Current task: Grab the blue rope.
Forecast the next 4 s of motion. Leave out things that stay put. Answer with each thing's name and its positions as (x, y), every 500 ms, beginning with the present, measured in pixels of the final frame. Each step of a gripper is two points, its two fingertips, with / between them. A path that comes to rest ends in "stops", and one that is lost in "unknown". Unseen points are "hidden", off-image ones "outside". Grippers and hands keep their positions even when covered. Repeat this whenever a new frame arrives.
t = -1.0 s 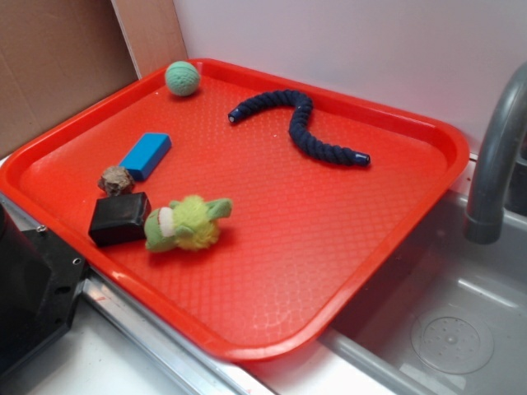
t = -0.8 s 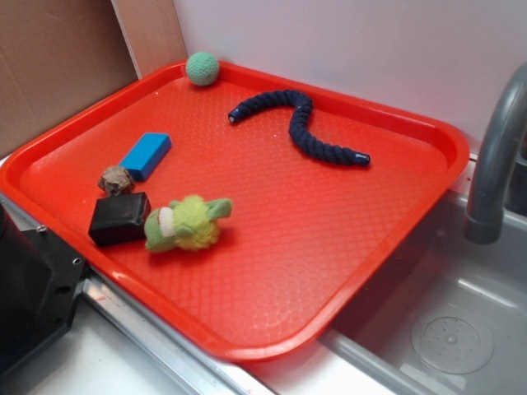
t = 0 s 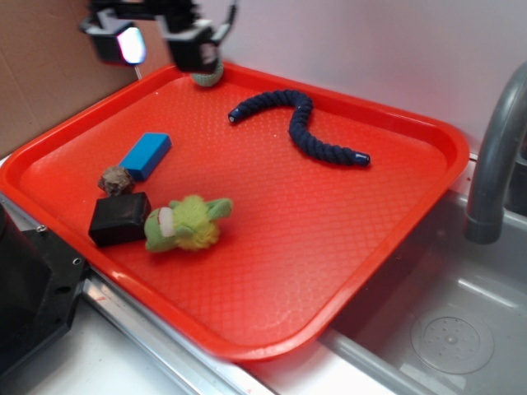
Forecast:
dark blue rope: (300, 128) (300, 128) (300, 128) (300, 128) (296, 129) (261, 145) (196, 86) (147, 19) (130, 0)
robot's right gripper: (144, 63)/(203, 67) (237, 88)/(300, 78) (271, 125)/(334, 116) (275, 146)/(334, 140) (279, 148)/(317, 144) (267, 147)/(290, 146) (180, 67)/(200, 71) outside outside

